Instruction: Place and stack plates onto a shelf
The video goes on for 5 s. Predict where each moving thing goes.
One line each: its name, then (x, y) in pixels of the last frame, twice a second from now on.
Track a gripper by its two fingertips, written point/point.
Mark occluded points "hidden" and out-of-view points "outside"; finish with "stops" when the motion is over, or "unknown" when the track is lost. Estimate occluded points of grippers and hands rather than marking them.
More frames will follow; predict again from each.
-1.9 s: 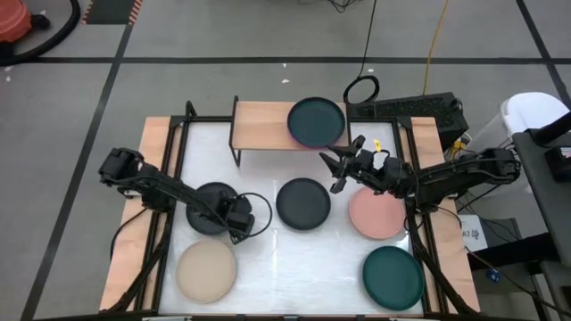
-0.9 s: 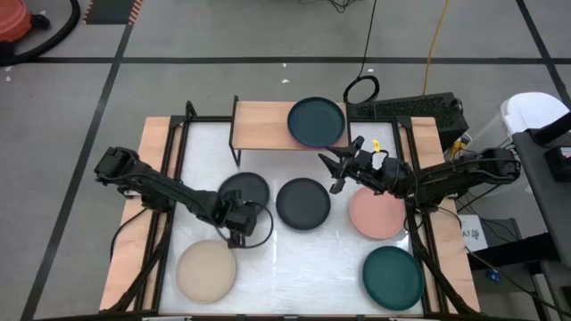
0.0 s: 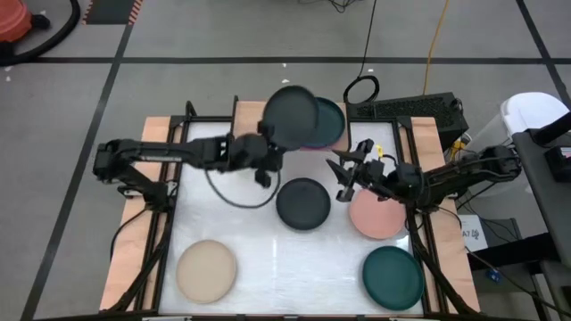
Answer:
dark gray plate: (291, 118) (311, 120) (315, 123) stops
robot's left gripper: (285, 149)/(285, 149) (300, 143)/(299, 145) (305, 131)/(305, 142) (278, 116)/(283, 132) (244, 140)/(251, 156) stops
robot's right gripper: (327, 158)/(331, 150) (330, 163)/(334, 154) (325, 168)/(329, 159) (324, 168)/(327, 159) (319, 170)/(323, 163) (315, 173)/(319, 166) (326, 182)/(330, 175) (338, 175)/(343, 170) (358, 184)/(364, 181) (363, 190)/(369, 186) (352, 190)/(358, 188)

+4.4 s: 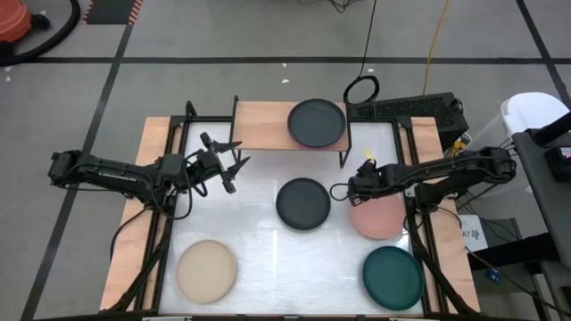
pink plate: (377, 212) (377, 212) (377, 212) (377, 212) (378, 202) (380, 186) (377, 164) (377, 134) (337, 122) (286, 114) (258, 111)
robot's left gripper: (242, 142)/(250, 157) (242, 142)/(250, 157) (242, 140)/(250, 155) (242, 140)/(250, 155) (242, 140)/(250, 155) (242, 140)/(250, 154) (242, 141)/(250, 155) (243, 141)/(250, 156) (236, 135)/(245, 149) (208, 127)/(218, 141) (214, 130)/(223, 143)
robot's right gripper: (364, 191)/(370, 188) (357, 185)/(363, 182) (348, 191)/(354, 190) (349, 197)/(354, 196) (351, 199)/(355, 198) (357, 198)/(357, 198) (358, 174)/(358, 174) (362, 157)/(362, 157) (300, 124)/(300, 124) (263, 126)/(263, 126) (259, 142)/(259, 142)

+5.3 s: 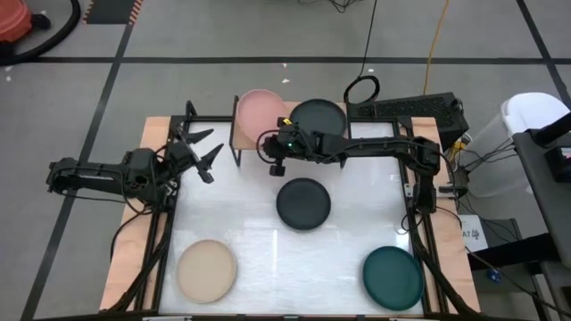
dark gray plate: (303, 203) (303, 203) (303, 203) (303, 203) (303, 203) (303, 203) (303, 203) (303, 203) (302, 200) (291, 179) (272, 145)
robot's left gripper: (214, 130)/(224, 143) (214, 130)/(224, 143) (220, 135)/(228, 149) (255, 160)/(259, 176) (279, 179)/(280, 194) (290, 194)/(288, 209) (287, 219)/(280, 232) (294, 226)/(286, 238) (289, 216)/(285, 225) (281, 200)/(281, 201) (262, 148)/(262, 149)
robot's right gripper: (263, 144)/(263, 144) (265, 141)/(266, 137) (270, 142)/(271, 136) (308, 157)/(311, 152) (333, 160)/(336, 156) stops

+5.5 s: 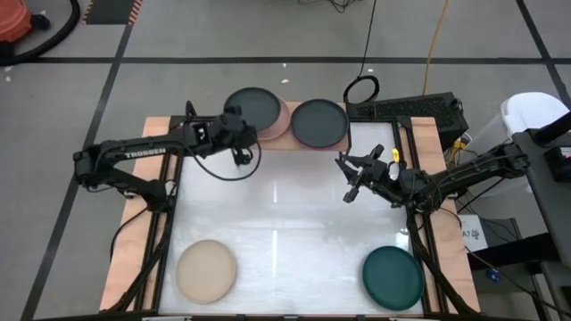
dark gray plate: (252, 110) (257, 112) (262, 114) stops
dark green plate: (393, 278) (393, 278) (393, 278) (393, 278) (393, 278) (393, 278) (394, 279) (395, 281) (393, 281) (390, 281) (373, 274)
robot's left gripper: (254, 128)/(254, 132) (259, 123)/(263, 136) (242, 125)/(248, 139) (236, 131)/(242, 144) (236, 131)/(242, 144) (238, 133)/(243, 146) (239, 136)/(244, 148) stops
robot's right gripper: (337, 159)/(339, 155) (336, 160)/(339, 156) (333, 166)/(336, 161) (320, 176)/(322, 171) (332, 213)/(332, 208) (360, 244)/(359, 239) (372, 247)/(371, 242) (374, 251)/(373, 246) (374, 256)/(373, 252) (382, 255)/(381, 250) (373, 251)/(373, 251)

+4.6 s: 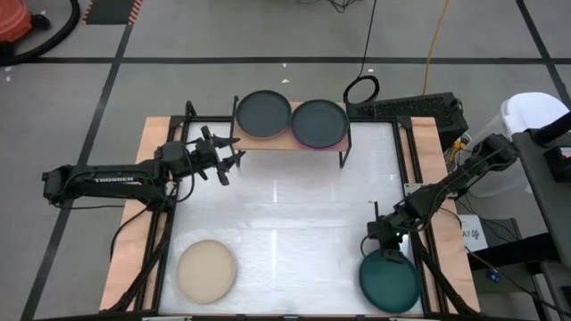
dark green plate: (390, 281) (369, 273) (309, 193) (289, 164) (269, 135) (261, 119) (269, 109) (270, 109) (277, 106) (276, 106) (270, 108)
robot's left gripper: (241, 139)/(246, 152) (240, 138)/(245, 151) (240, 136)/(245, 149) (237, 136)/(243, 148) (227, 132)/(233, 144) (226, 137)/(233, 148) (228, 139)/(234, 151) (227, 137)/(234, 149) (226, 133)/(233, 144) (233, 132)/(240, 144) (239, 145)/(243, 159)
robot's right gripper: (382, 255)/(381, 250) (365, 245)/(364, 245) (326, 172)/(326, 172) (336, 125)/(336, 125) (299, 108)/(299, 108) (286, 102)/(286, 102) (293, 91)/(293, 91) (293, 91)/(294, 90) (299, 81)/(299, 81) (293, 87)/(298, 85) (281, 114)/(284, 108)

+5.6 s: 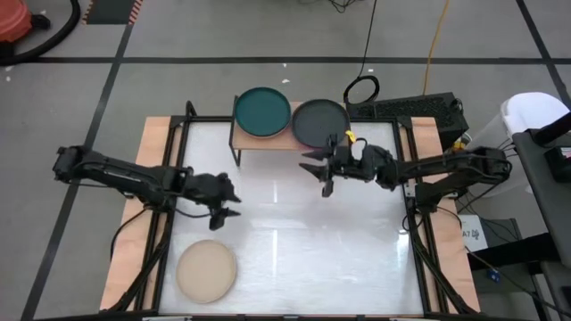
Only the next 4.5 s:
beige plate: (206, 271) (206, 271) (206, 271) (208, 268) (222, 267) (263, 182) (267, 115) (265, 114) stops
robot's left gripper: (241, 201)/(241, 214) (228, 221)/(226, 232) (216, 234)/(214, 245) (216, 234)/(214, 243) (226, 235)/(226, 236) (253, 155)/(253, 155) (249, 92)/(249, 93) (245, 69)/(246, 70) (246, 85)/(247, 85) (245, 96)/(246, 97)

